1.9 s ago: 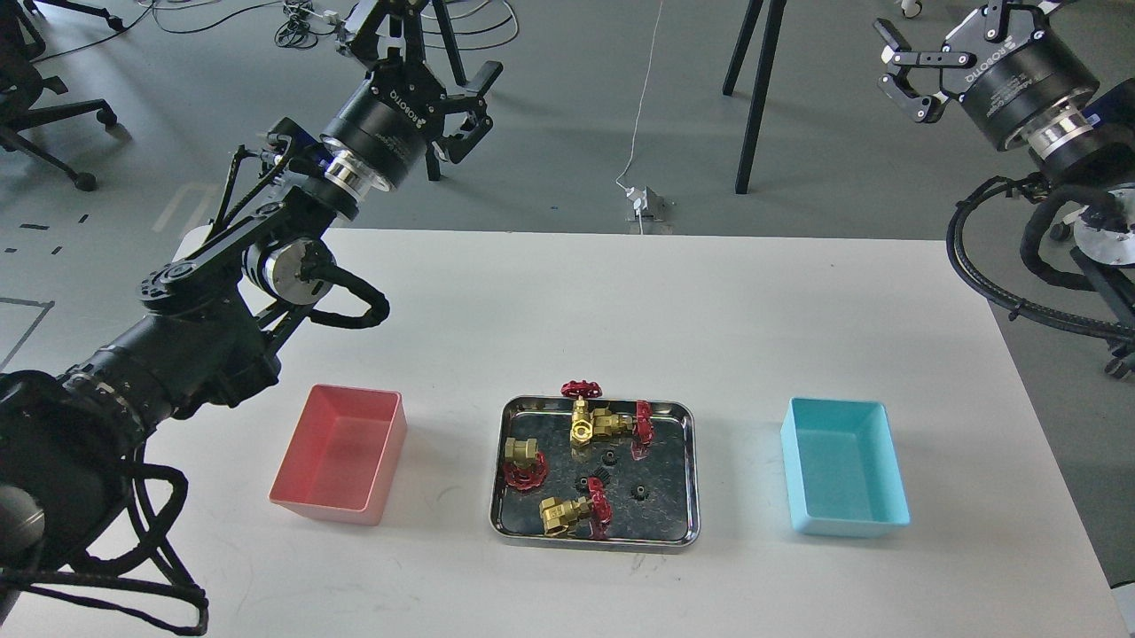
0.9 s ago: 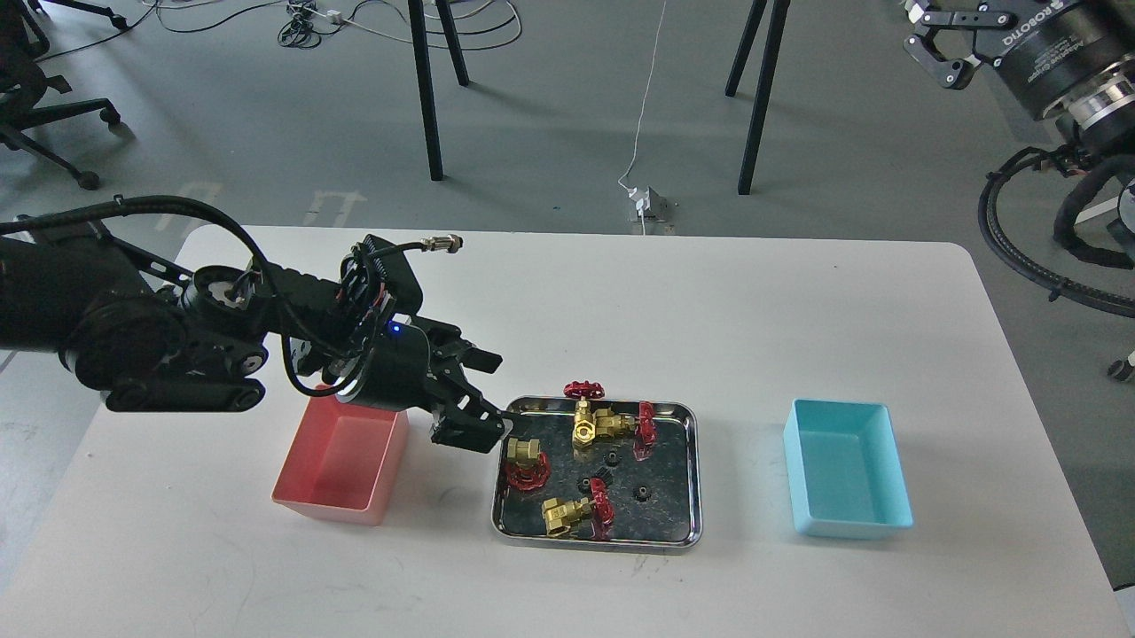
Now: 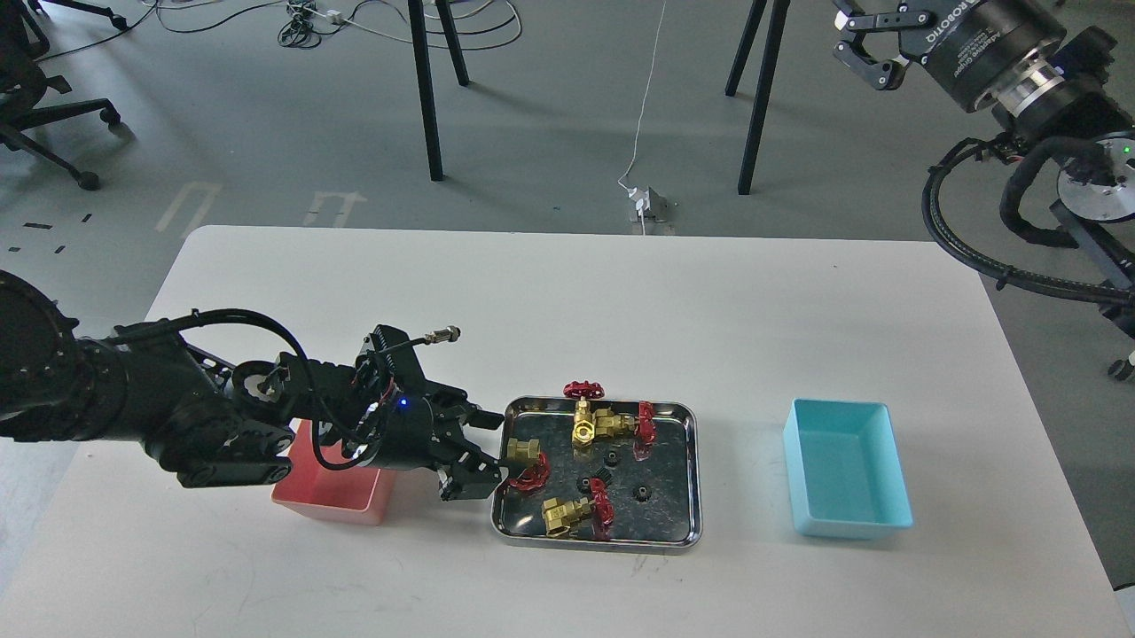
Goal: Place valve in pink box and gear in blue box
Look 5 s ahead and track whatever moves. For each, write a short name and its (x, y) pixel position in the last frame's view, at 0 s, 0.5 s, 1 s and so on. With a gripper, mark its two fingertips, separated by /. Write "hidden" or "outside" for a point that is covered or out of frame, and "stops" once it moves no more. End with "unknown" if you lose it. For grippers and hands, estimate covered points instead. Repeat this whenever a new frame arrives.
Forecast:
brass valve with red handwheel: (527, 464) (527, 464) (527, 464) (529, 456) (531, 434) (499, 380) (382, 380) (355, 421) (344, 445) stops
robot's left gripper: (506, 477)/(486, 434) (520, 478)/(500, 438) (527, 478)/(511, 446) (524, 458)/(515, 440) (528, 438)/(521, 423) (497, 367)/(488, 355) (352, 395)/(342, 384) (326, 422)/(315, 411) (340, 451)/(318, 429) (366, 374)/(327, 349) (429, 58)/(431, 116)
robot's right gripper: outside outside outside outside outside outside outside outside outside outside/(792, 40) (639, 300)/(700, 290)

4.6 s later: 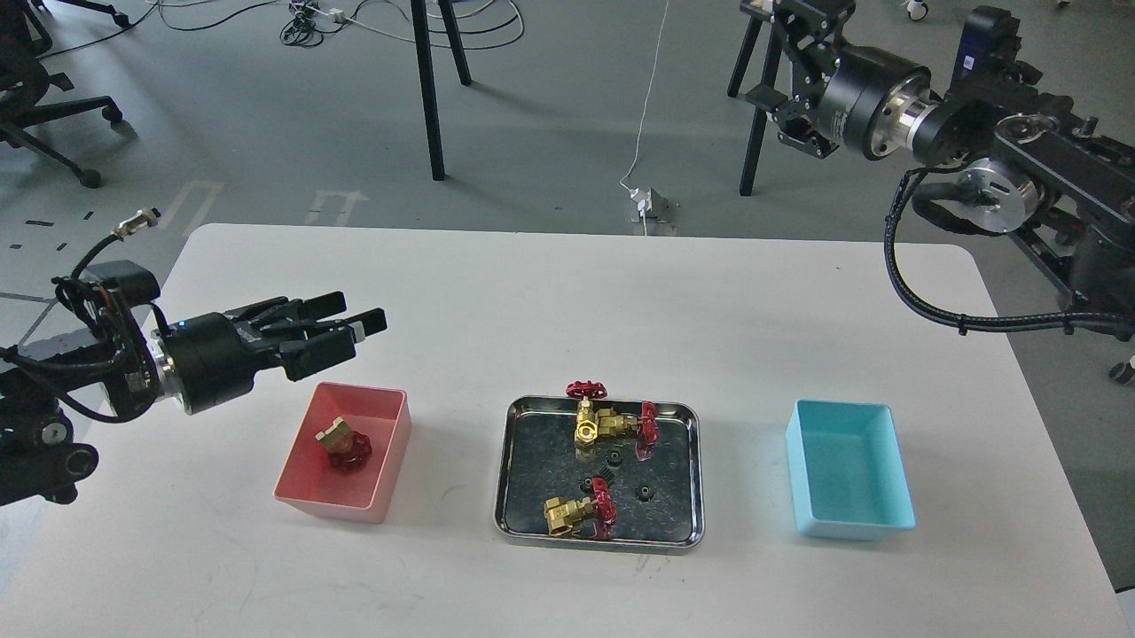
small black gear: (640, 493) (640, 493) (640, 493) (640, 493) hidden hidden hidden hidden hidden hidden (829, 429)
robot's left gripper: (373, 334)/(333, 318) outside/(468, 72) (495, 1)/(521, 85) (515, 37)/(540, 117) (512, 48)/(536, 127) (517, 60)/(542, 138) (518, 64)/(543, 141) (518, 68)/(542, 144) (517, 71)/(541, 148) (542, 74)/(566, 151) (569, 82)/(593, 158)
robot's right gripper: (744, 7)/(750, 89) (644, 364)/(701, 334) (663, 489)/(688, 448) (648, 511)/(673, 473) (626, 507)/(650, 471) (633, 498)/(659, 465) (626, 502)/(649, 473) (625, 502)/(644, 479) (634, 496)/(639, 489) (663, 426)/(668, 422) (832, 442)/(841, 439)

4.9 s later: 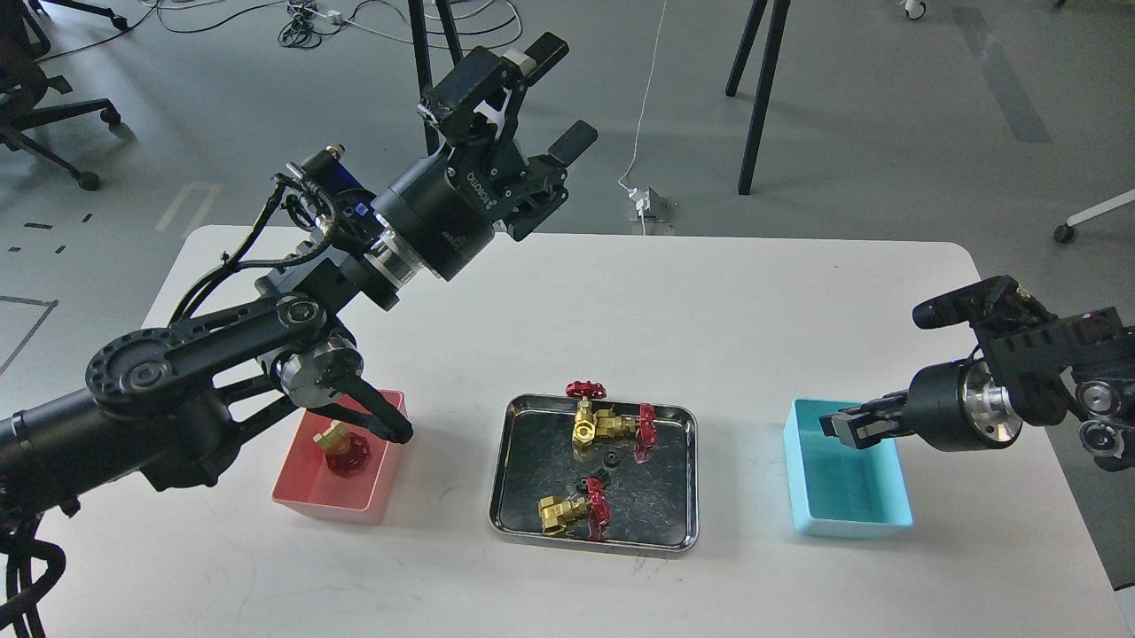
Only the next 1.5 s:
small black gear: (828, 425) (837, 455) (845, 485) (851, 507)
robot's left gripper: (566, 81)/(590, 157) (561, 97)/(583, 171) outside/(556, 75) unknown
robot's right gripper: (829, 431)/(836, 428) (812, 448)/(871, 430) outside/(869, 76) unknown

